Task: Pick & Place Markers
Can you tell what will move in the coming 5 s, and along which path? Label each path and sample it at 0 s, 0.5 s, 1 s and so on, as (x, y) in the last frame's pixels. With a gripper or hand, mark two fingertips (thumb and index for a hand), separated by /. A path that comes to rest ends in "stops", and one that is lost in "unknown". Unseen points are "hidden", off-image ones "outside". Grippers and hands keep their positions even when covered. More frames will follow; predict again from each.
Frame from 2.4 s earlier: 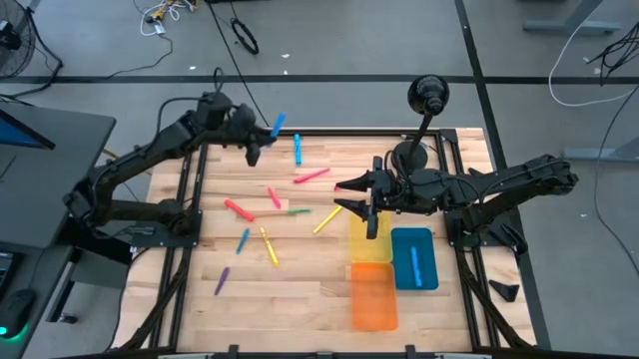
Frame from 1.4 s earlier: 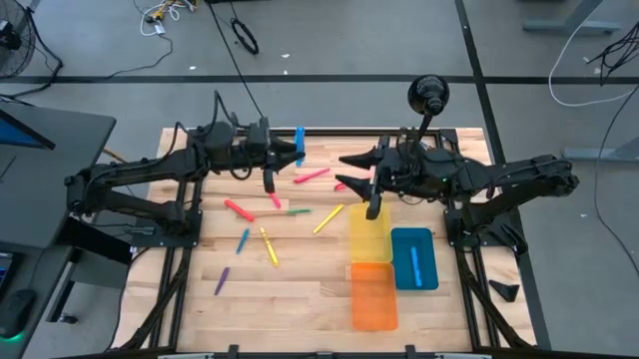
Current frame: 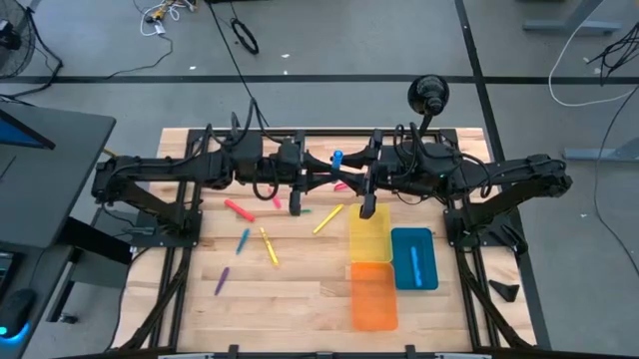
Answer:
blue marker: (335, 168) (343, 169) (354, 165) (371, 178) (389, 205) (408, 232) (411, 245) (411, 255) (411, 261) (408, 262) (404, 263)
robot's left gripper: (339, 170)/(339, 175) (338, 162)/(339, 176) (337, 157)/(339, 174) stops
robot's right gripper: (328, 170)/(330, 161) (331, 169)/(331, 166) (351, 158)/(352, 155) (357, 167)/(358, 166) (370, 201)/(372, 201) (400, 217)/(403, 217) (415, 237)/(418, 237) (406, 251)/(409, 251) (408, 255)/(411, 255) (405, 257)/(410, 257) (401, 257)/(412, 256)

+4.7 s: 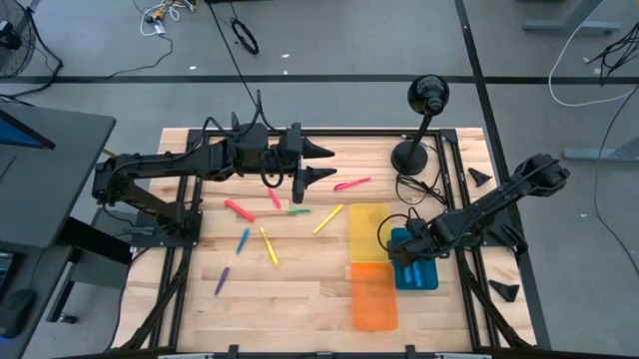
robot's left gripper: (335, 155)/(336, 170) (335, 155)/(336, 170) (335, 155)/(336, 170) (335, 156)/(337, 171) (335, 156)/(337, 171) (325, 143)/(331, 153) (300, 123)/(309, 125) (286, 122)/(294, 119) (285, 131)/(292, 127) (282, 126)/(291, 125) (288, 127)/(295, 126)
robot's right gripper: (403, 257)/(412, 257) (396, 253)/(407, 251) (386, 225)/(397, 220) (351, 215)/(356, 204) (340, 208)/(342, 193) (340, 209)/(342, 194) (340, 204)/(342, 189) (338, 193)/(342, 179) stops

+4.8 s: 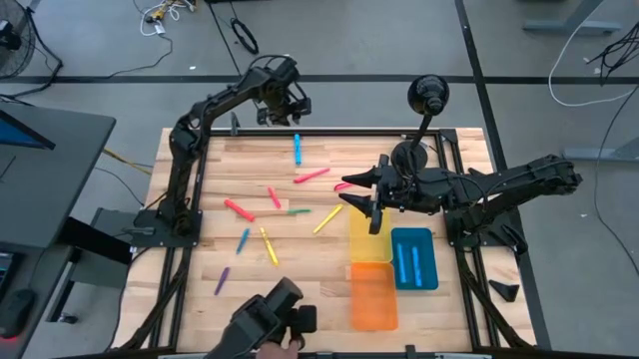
blue marker: (298, 150) (298, 150) (297, 149) (297, 149) (297, 149) (297, 149) (299, 133) (301, 107) (302, 79) (297, 61) (313, 83)
human hand: (297, 341)/(271, 342) (296, 343)/(273, 345) (299, 344)/(277, 346) (302, 346)/(281, 348) (305, 347)/(285, 349) outside outside outside outside outside outside
robot's left gripper: (289, 125)/(298, 123) (288, 125)/(295, 124) (290, 135)/(298, 134) (292, 146)/(299, 146) (294, 147)/(298, 147) (297, 148)/(300, 148) (299, 131)/(302, 131) (302, 100)/(306, 101) (300, 64)/(304, 65) (292, 42)/(295, 44) (318, 80)/(319, 86)

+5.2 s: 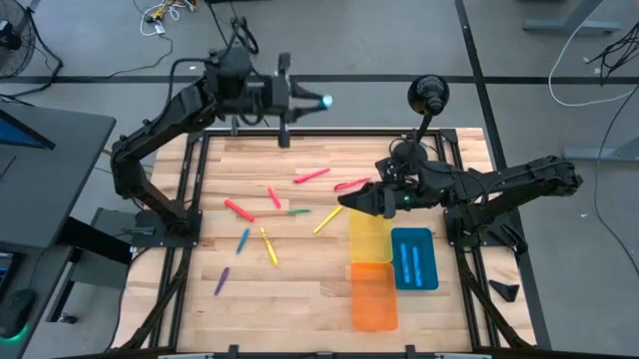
blue marker: (326, 102) (326, 139) (330, 157) (341, 176) (344, 183) (343, 185) (345, 183) (348, 180) (353, 183) (366, 199) (388, 219)
robot's left gripper: (327, 102)/(327, 109) (332, 139)/(331, 145) (338, 160)/(336, 164) (350, 181)/(347, 184) (350, 187)/(348, 191) (349, 186)/(344, 193) (345, 168)/(341, 187) (330, 172)/(330, 194) (312, 178)/(316, 196) (302, 182)/(306, 199) (295, 176)/(300, 191)
robot's right gripper: (339, 202)/(337, 200) (346, 193)/(339, 204) (348, 188)/(340, 205) (348, 188)/(341, 205) (344, 196)/(341, 205) (342, 199)/(341, 202) (341, 197)/(340, 199) (341, 196)/(341, 198) (347, 198)/(348, 198) (362, 214)/(364, 213) (385, 236)/(387, 236)

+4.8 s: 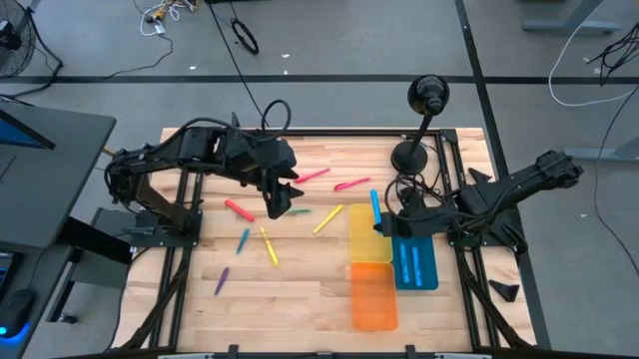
blue marker: (376, 211) (405, 231) (422, 240) (414, 250) (403, 260) (401, 261) stops
robot's left gripper: (297, 178)/(302, 194) (294, 174)/(299, 189) (294, 174)/(299, 190) (294, 174)/(299, 189) (294, 174)/(299, 190) (294, 174)/(299, 190) (294, 174)/(299, 190) (294, 174)/(299, 190) (295, 174)/(298, 190) (276, 179)/(267, 195) (259, 186)/(250, 200)
robot's right gripper: (375, 227)/(377, 227) (406, 246)/(408, 247) (422, 256)/(425, 256) (415, 264)/(418, 264) (413, 271)/(416, 271) (408, 275)/(414, 274) (407, 270)/(416, 269) (403, 237)/(410, 237) (387, 214)/(392, 210) (376, 212)/(380, 204) (375, 211)/(378, 203)

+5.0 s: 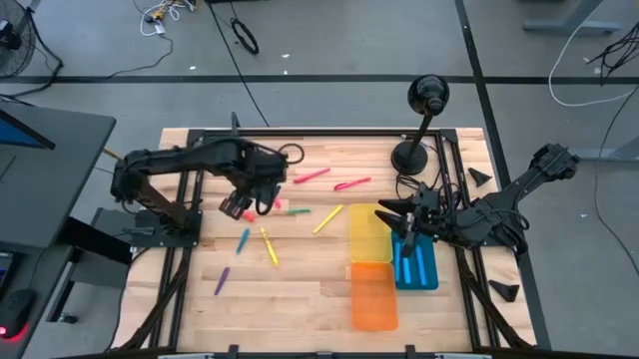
red marker: (239, 209) hidden hidden hidden hidden hidden (278, 182) (286, 173) (291, 172) (302, 174) (319, 176)
robot's left gripper: (259, 186)/(250, 200) (241, 198)/(232, 209) (236, 204)/(226, 214) (233, 198)/(225, 208) (231, 202)/(227, 206) (243, 204)/(241, 208) (263, 194)/(263, 198) (286, 180)/(287, 184) (298, 178)/(299, 183) (309, 177)/(310, 183) (328, 179)/(328, 185)
robot's right gripper: (375, 211)/(378, 203) (375, 214)/(377, 205) (375, 214)/(377, 205) (375, 214)/(377, 205) (374, 211)/(377, 202) (373, 209)/(377, 201) (373, 209)/(376, 200) (372, 201)/(375, 193) (371, 200)/(375, 192) (366, 194)/(371, 179) (348, 187)/(353, 170)

